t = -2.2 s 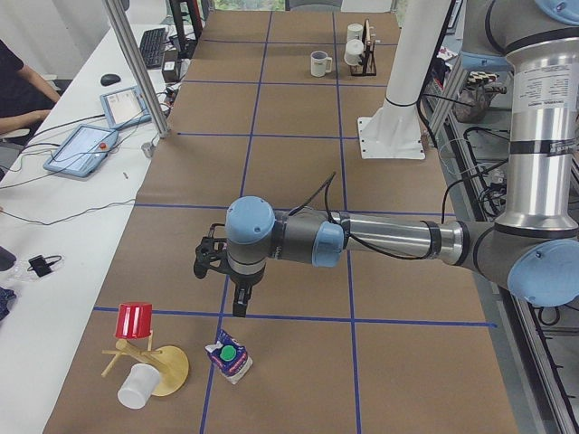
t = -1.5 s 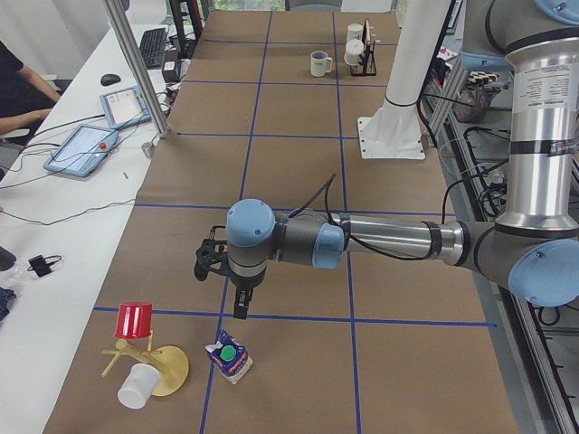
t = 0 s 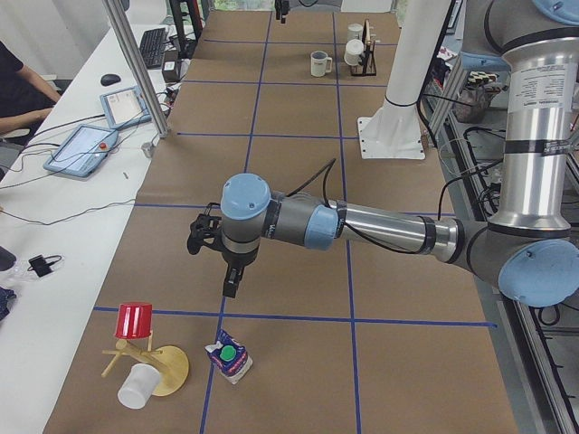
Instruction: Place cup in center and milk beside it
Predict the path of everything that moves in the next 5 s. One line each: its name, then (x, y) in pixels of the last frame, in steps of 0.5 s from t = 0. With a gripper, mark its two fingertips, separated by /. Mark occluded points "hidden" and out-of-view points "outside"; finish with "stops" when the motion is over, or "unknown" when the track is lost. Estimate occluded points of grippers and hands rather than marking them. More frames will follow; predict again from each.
white mug: (319, 64) (319, 64) (319, 64) (319, 64) (313, 64) (303, 63) (286, 78) (265, 98) (255, 111) (255, 116) (256, 119)
left gripper: (229, 297)/(232, 288) (228, 295)/(231, 287) (227, 294)/(230, 285) (226, 292)/(229, 284) (225, 291)/(228, 283) (225, 289)/(227, 281) (222, 288)/(225, 279) (220, 286)/(223, 278) (218, 287)/(222, 279) (219, 290)/(222, 282) (218, 294)/(223, 287)
right gripper: (278, 20)/(284, 24) (287, 31)/(294, 34) (297, 42)/(305, 45) (307, 53)/(315, 55) (305, 55)/(310, 57) (298, 53)/(302, 55) (282, 67)/(285, 69) (262, 87)/(264, 90) (249, 98)/(251, 101) (246, 98)/(248, 102) (244, 91)/(246, 95)

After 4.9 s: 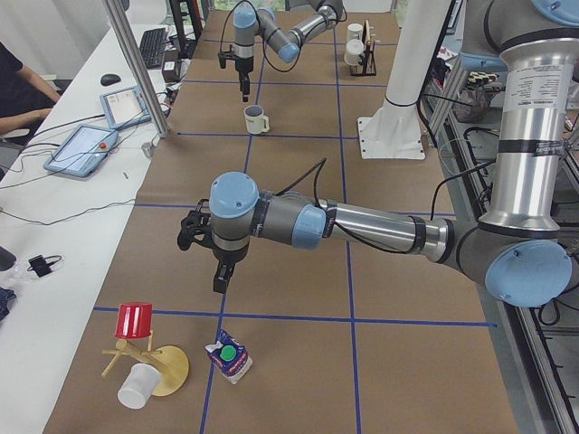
left gripper: (219, 293)/(223, 285) (216, 299)/(223, 294) (213, 314)/(223, 309) (205, 332)/(217, 327) (197, 351)/(212, 345) (192, 366)/(209, 360) (194, 370)/(212, 362) (197, 373)/(215, 365) (200, 373)/(218, 364) (204, 372)/(221, 362) (205, 368)/(222, 358)
right gripper: (244, 98)/(246, 102) (245, 65)/(246, 70) (248, 47)/(249, 51) (250, 43)/(251, 47) (253, 40)/(254, 44) stops

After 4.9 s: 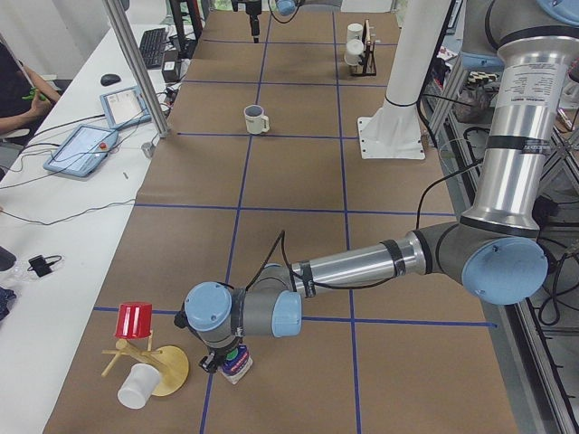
blue and white milk carton with green cap: (230, 358) (224, 351) (211, 313) (208, 262) (219, 212) (231, 176) (244, 141) (250, 125) stops
left gripper: (207, 371)/(223, 361) (198, 356)/(216, 347) (189, 313)/(206, 305) (195, 257)/(206, 249) (213, 202)/(218, 193) (226, 165)/(230, 157) (239, 129)/(242, 122) (246, 112)/(248, 106) (249, 111)/(250, 104) (250, 110)/(251, 104) (237, 123)/(238, 117)

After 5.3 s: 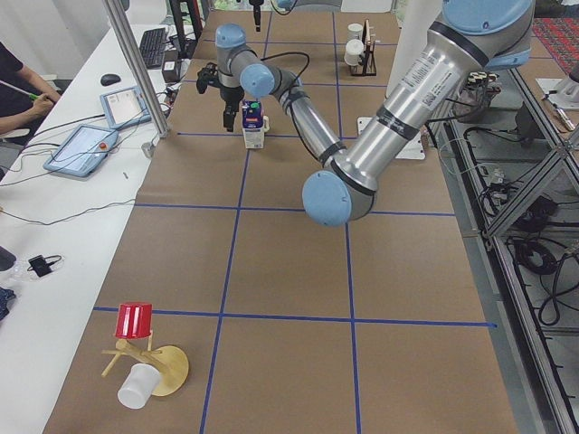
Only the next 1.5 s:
left gripper: (229, 131)/(231, 125) (218, 204)/(220, 197) (222, 268)/(224, 260) (226, 318)/(229, 309)
right gripper: (258, 28)/(258, 32) (267, 22)/(267, 25) (268, 14)/(268, 18) (269, 8)/(269, 12)

